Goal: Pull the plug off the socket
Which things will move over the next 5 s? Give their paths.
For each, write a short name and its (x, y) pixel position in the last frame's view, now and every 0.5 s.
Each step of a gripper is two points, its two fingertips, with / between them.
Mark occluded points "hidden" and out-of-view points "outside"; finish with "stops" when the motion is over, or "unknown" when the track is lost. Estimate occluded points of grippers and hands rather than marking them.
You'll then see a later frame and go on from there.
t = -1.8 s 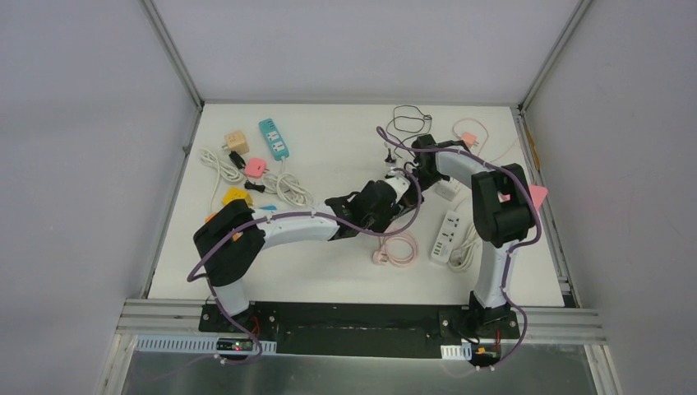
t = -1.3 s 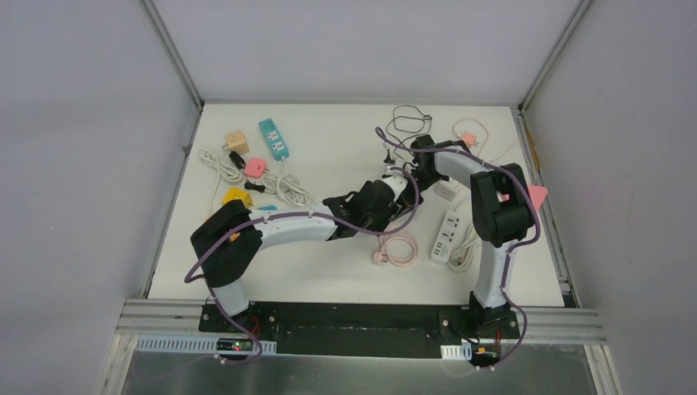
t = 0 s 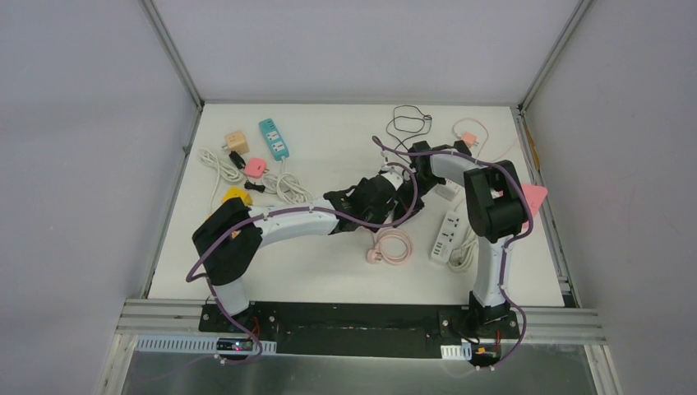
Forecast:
robot's left gripper: (364, 204)/(378, 215) (360, 207)/(373, 217) (372, 211)/(384, 222) (372, 210)/(384, 221) (374, 209)/(385, 222) (373, 210)/(384, 223) (373, 209)/(383, 223) (368, 208)/(379, 221) (370, 207)/(380, 221) (368, 203)/(379, 216) (380, 203)/(388, 218)
robot's right gripper: (395, 226)/(395, 226) (398, 219)/(398, 219) (382, 207)/(382, 207) (381, 215)/(381, 215) (381, 216)/(381, 216) (380, 217)/(380, 217) (380, 217)/(380, 217) (378, 218)/(378, 218) (379, 220)/(379, 220) (381, 222)/(381, 222) (384, 228)/(384, 228)

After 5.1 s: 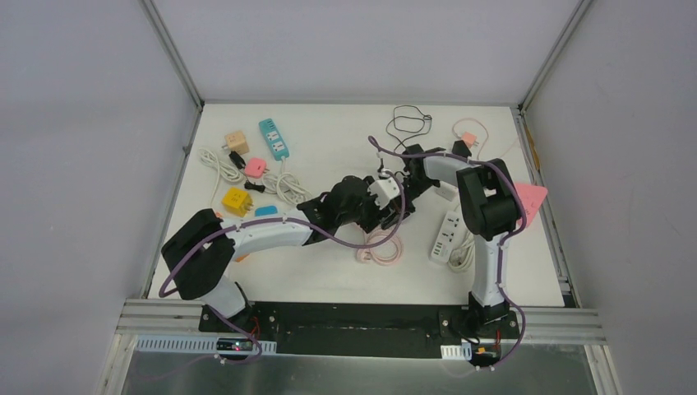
dark green cube plug adapter: hidden hidden hidden hidden (274, 231) (274, 231) (275, 232) (281, 234) (290, 233) stops
robot's left gripper: (378, 200)/(387, 214) (370, 188)/(382, 201) (322, 199)/(337, 205) (291, 210)/(308, 212) (270, 222)/(287, 221) (262, 226)/(279, 224) (256, 227)/(281, 226) (256, 217)/(288, 215) (282, 201)/(312, 202) (299, 192)/(327, 196) (304, 191)/(331, 196)
robot's right gripper: (383, 228)/(383, 228) (390, 210)/(390, 210) (403, 196)/(403, 196) (407, 194)/(408, 194) (408, 194)/(409, 194) (408, 194)/(409, 194) (409, 194)/(409, 194) (410, 195)/(411, 194) (417, 194)/(419, 192) (419, 192)/(424, 189) (421, 190)/(428, 185)

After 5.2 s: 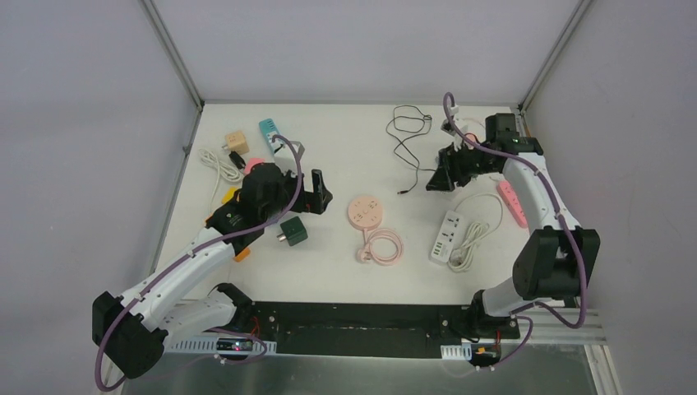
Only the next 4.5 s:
robot's left gripper: (306, 185)/(333, 192) (303, 169)/(331, 178) (288, 162)/(318, 173) (280, 167)/(311, 178) (276, 167)/(308, 179) (277, 168)/(309, 181) (260, 163)/(293, 168) (244, 163)/(275, 161) (248, 165)/(278, 165) (248, 166)/(278, 166)
robot's right gripper: (428, 187)/(435, 181) (458, 162)/(475, 153) (472, 142)/(498, 140) (469, 147)/(494, 143) (476, 145)/(498, 145) (483, 140)/(504, 146) stops

